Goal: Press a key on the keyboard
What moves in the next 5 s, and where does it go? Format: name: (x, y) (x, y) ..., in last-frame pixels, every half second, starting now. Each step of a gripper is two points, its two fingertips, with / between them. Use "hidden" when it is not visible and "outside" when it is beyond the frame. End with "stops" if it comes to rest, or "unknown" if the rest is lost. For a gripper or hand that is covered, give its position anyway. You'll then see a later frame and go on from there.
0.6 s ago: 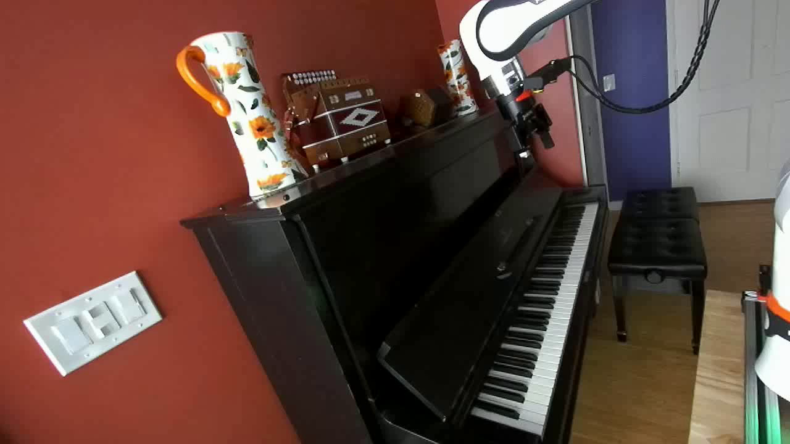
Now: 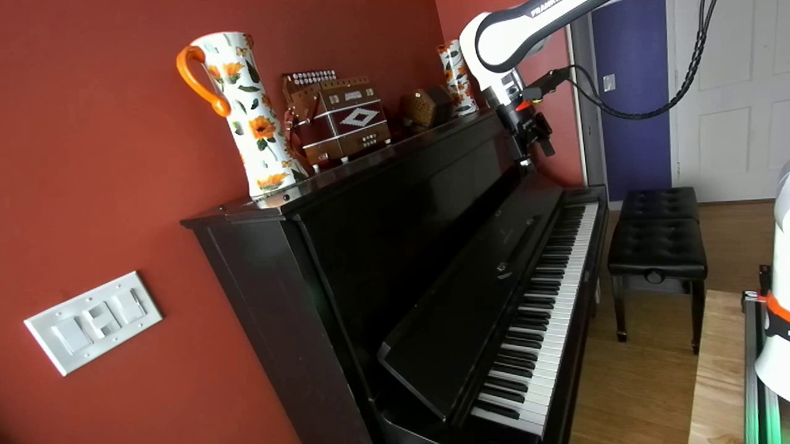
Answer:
gripper: (551, 154)/(536, 171) (553, 206)/(542, 221) (575, 246)/(567, 260) (577, 256)/(570, 270) (573, 260)/(567, 274) (574, 276)/(572, 283) (571, 285)/(571, 285) (568, 289)/(568, 289) stops

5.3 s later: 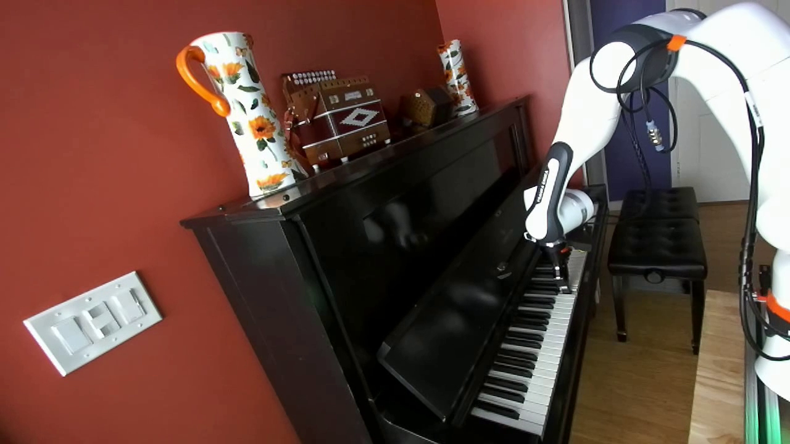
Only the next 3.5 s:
gripper: (569, 292)/(569, 293) (569, 293)/(569, 293) (569, 293)/(569, 293) (565, 288)/(565, 288) (560, 278)/(560, 280) (556, 265)/(555, 276) (556, 249)/(552, 263) (554, 228)/(549, 243)

